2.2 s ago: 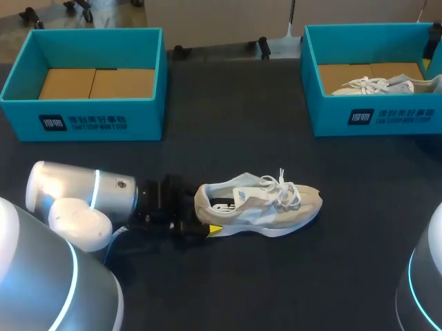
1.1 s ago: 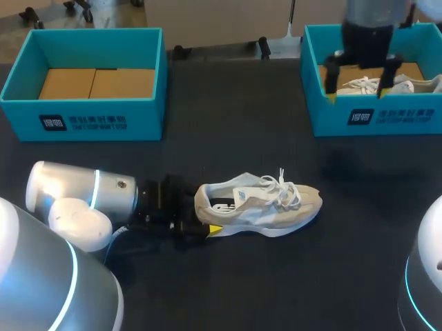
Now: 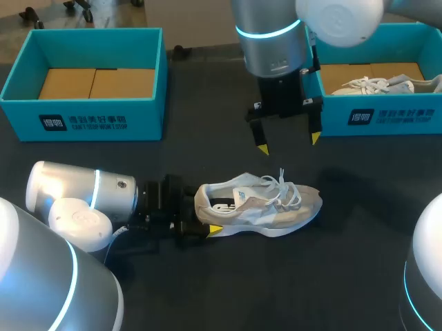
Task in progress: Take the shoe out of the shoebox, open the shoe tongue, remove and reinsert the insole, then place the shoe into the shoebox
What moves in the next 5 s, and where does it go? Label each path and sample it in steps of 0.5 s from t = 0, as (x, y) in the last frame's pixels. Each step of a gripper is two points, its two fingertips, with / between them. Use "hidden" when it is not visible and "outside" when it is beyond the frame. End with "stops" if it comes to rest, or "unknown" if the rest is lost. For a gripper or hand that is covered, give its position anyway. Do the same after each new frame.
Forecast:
robot's right gripper: (270, 153)/(310, 143) (258, 155)/(298, 147) (246, 179)/(286, 173) (230, 187)/(269, 181) (228, 186)/(267, 181) (224, 192)/(262, 187) (226, 199)/(263, 195) (231, 202)/(267, 196) (246, 199)/(281, 190) (253, 192)/(284, 184) (277, 183)/(281, 182)

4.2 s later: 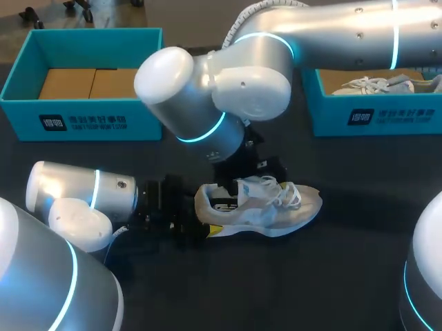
robot's right gripper: (248, 197)/(282, 187) (262, 188)/(283, 184) (285, 180)/(286, 180) (308, 188)/(309, 187) (312, 199)/(313, 199) (308, 195)/(327, 194) (292, 180)/(329, 177) (276, 157)/(313, 143) (234, 161)/(265, 133) (238, 169)/(246, 152) (247, 167)/(247, 167)

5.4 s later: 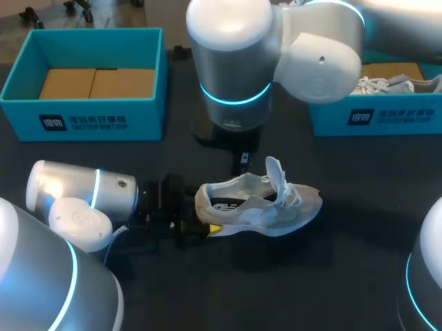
robot's right gripper: (246, 167)/(246, 167) (245, 168)/(245, 168) (239, 184)/(239, 184) (239, 199)/(239, 199) (240, 201)/(240, 201) (244, 205)/(244, 205) (243, 204)/(243, 194) (240, 210)/(240, 196) (238, 216)/(238, 211) (246, 214)/(246, 212) (251, 196)/(251, 195)

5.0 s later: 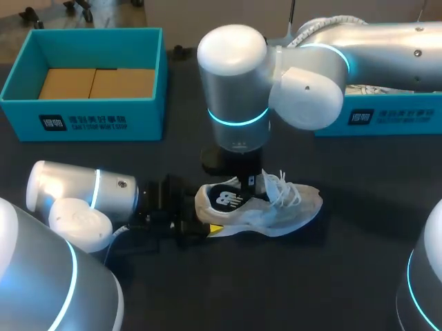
black insole with white logo: (260, 208) (258, 201) (248, 196) (240, 194) stops
robot's right gripper: (251, 196)/(251, 195) (252, 185)/(252, 185) (236, 176)/(236, 175) (227, 179)/(227, 178) (234, 182)/(231, 164) (239, 184)/(236, 160) (233, 184)/(231, 164) (233, 189)/(230, 175) (230, 193)/(227, 185) (226, 193)/(223, 188) (224, 194)/(221, 191)

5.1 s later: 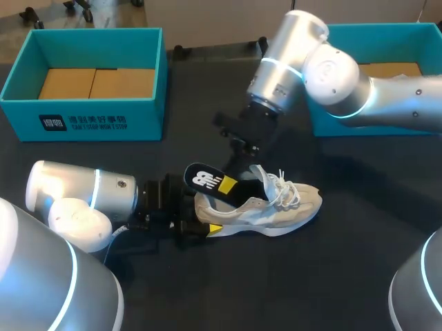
black insole with white logo: (240, 194) (230, 181) (227, 175) (222, 165) (214, 145) (205, 122) (211, 104) (227, 90) (243, 77) (260, 79) (269, 84)
robot's right gripper: (222, 193)/(221, 192) (212, 175)/(212, 174) (211, 165)/(211, 165) (209, 160)/(209, 159) (194, 130)/(193, 129) (186, 102)/(186, 101) (186, 93)/(186, 93) (205, 63)/(205, 63) (223, 54)/(223, 54) (243, 58)/(244, 58) (248, 66)/(248, 66)

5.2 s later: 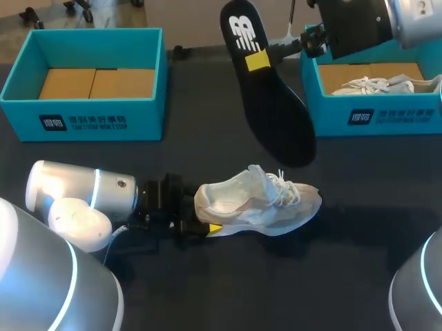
black insole with white logo: (269, 85) (276, 79) (280, 79) (274, 101) (268, 115) (265, 120) stops
robot's left gripper: (218, 200)/(221, 227) (218, 200)/(221, 227) (218, 200)/(221, 227) (218, 200)/(221, 227) (218, 200)/(221, 227) (218, 200)/(221, 227) (217, 196)/(220, 226) (208, 192)/(209, 223) (202, 187)/(203, 217) (199, 178)/(200, 209) (197, 176)/(197, 207)
robot's right gripper: (248, 65)/(248, 65) (258, 50)/(258, 50) (265, 48)/(265, 48) (262, 70)/(261, 70) (254, 86)/(254, 86) stops

